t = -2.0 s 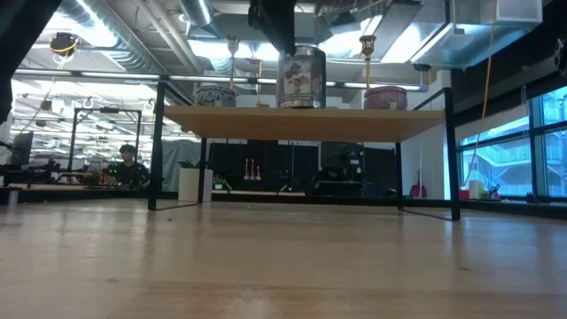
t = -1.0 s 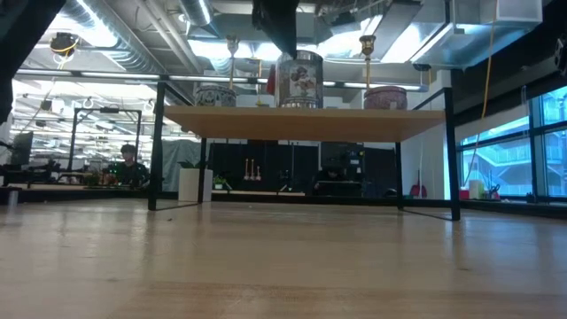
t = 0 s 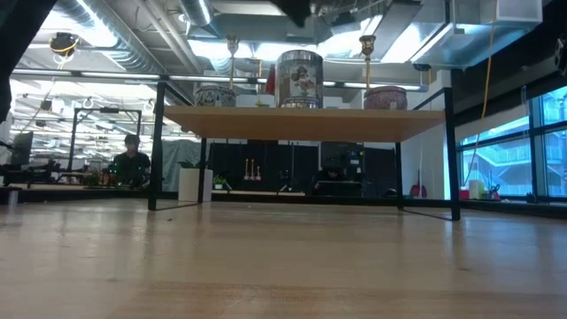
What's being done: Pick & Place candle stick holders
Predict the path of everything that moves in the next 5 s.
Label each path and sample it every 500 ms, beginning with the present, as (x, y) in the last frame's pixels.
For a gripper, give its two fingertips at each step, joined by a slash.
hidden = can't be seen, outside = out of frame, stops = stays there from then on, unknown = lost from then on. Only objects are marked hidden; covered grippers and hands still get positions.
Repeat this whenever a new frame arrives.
robot's left gripper: (302, 27)/(306, 18) outside outside outside outside outside (449, 48)/(458, 66) (341, 62)/(337, 68) (248, 4)/(245, 13) outside outside

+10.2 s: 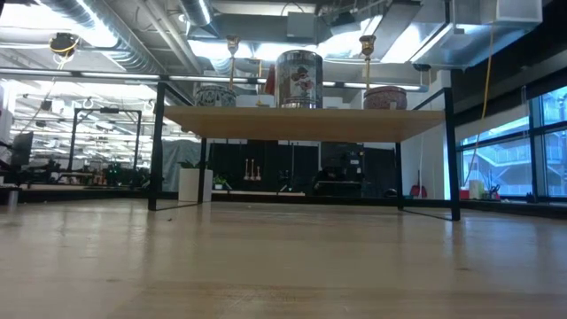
robot's right gripper: outside outside outside outside outside outside outside outside outside outside (344, 14)/(343, 19)

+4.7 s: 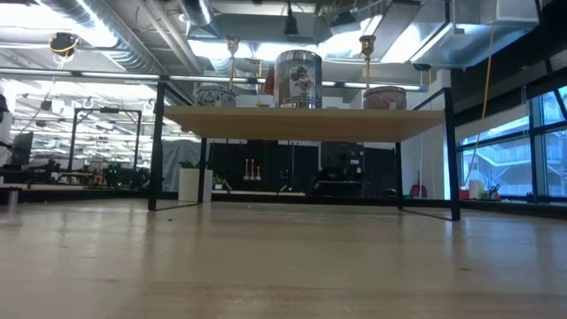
black candlestick holder: (291, 16) (300, 28) (308, 37) (312, 38) (312, 44) (313, 50) (313, 53) hidden hidden hidden hidden
robot's left gripper: outside outside (319, 2)/(319, 1) (321, 8)/(322, 8) (319, 16)/(320, 16) (323, 28)/(324, 28) (317, 37)/(318, 37) (310, 48)/(311, 48) (311, 49)/(312, 49) (314, 52)/(315, 52) (314, 57)/(315, 57)
robot's right gripper: outside (359, 18)/(356, 22) (379, 29)/(376, 33) (377, 57)/(376, 60) (378, 67)/(378, 70) (380, 69)/(380, 71) (382, 71)/(383, 74) (381, 69)/(382, 71) stops

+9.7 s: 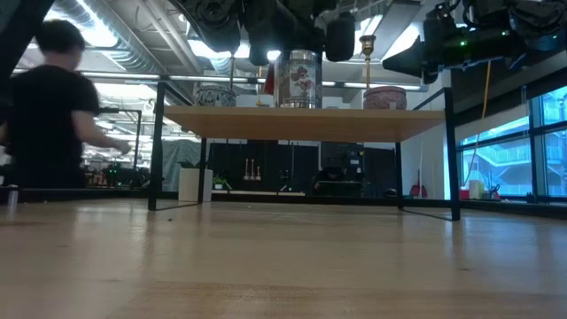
silver tin can with picture label: (299, 80) (299, 80) (299, 80) (299, 80) (299, 79) (330, 74) stops
black candlestick holder: hidden hidden hidden hidden (283, 80) (290, 77) (291, 75) (293, 72) (301, 62) (317, 40) (327, 27)
robot's left gripper: (321, 57)/(321, 57) (318, 48)/(318, 48) (318, 42)/(318, 42) (318, 41)/(318, 41) (316, 42)/(320, 41) (320, 41)/(321, 41) (321, 35)/(321, 34) (309, 33)/(310, 32) (311, 17)/(311, 17) (331, 11)/(332, 11) outside

